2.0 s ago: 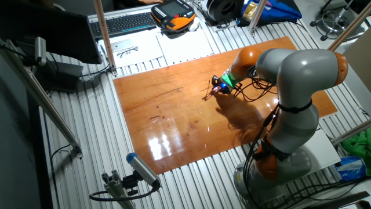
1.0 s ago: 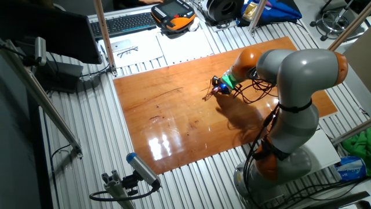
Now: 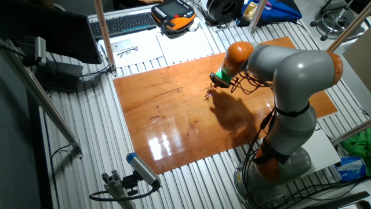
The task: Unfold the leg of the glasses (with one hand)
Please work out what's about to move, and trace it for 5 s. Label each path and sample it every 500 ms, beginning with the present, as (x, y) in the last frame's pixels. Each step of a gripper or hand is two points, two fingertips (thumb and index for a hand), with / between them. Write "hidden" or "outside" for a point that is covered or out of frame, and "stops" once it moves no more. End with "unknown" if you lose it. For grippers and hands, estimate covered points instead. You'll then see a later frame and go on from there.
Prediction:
gripper: (214, 87)/(215, 87) (216, 83)/(216, 84) (216, 80)/(217, 80) (215, 78)/(216, 78) (215, 77)/(215, 77) (214, 77)/(214, 77) (211, 79)/(211, 79) (207, 80)/(208, 80) (205, 80)/(208, 82) (205, 79)/(209, 82) (207, 83)/(207, 83)

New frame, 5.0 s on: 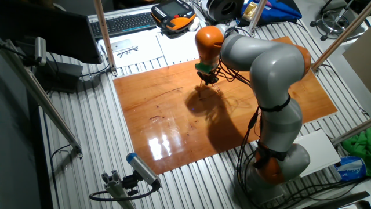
gripper: (207, 84)/(207, 84) (206, 86)/(206, 86) (203, 88)/(203, 88) stops

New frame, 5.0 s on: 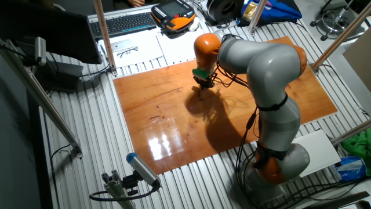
human hand: (144, 2)/(142, 5) (144, 2)/(142, 5) (144, 2)/(142, 5) (143, 2)/(141, 6) (143, 2)/(141, 6) (141, 3)/(138, 6) (138, 3)/(136, 6) (136, 5)/(134, 9) (134, 7)/(132, 12) (132, 8)/(131, 14) (137, 10)/(136, 16)
gripper: (203, 88)/(203, 88) (201, 88)/(201, 88) (198, 87)/(198, 87) (196, 87)/(196, 87) (196, 86)/(196, 86) (198, 86)/(198, 86) (205, 85)/(205, 85) (207, 85)/(207, 85) (209, 83)/(209, 83) (210, 82)/(210, 82) (212, 81)/(212, 81)

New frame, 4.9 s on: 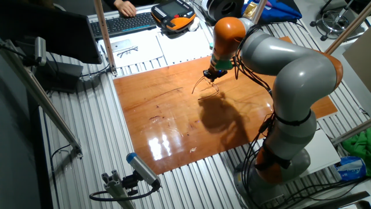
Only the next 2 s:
human hand: (136, 10)/(134, 16) (144, 10)/(143, 17) stops

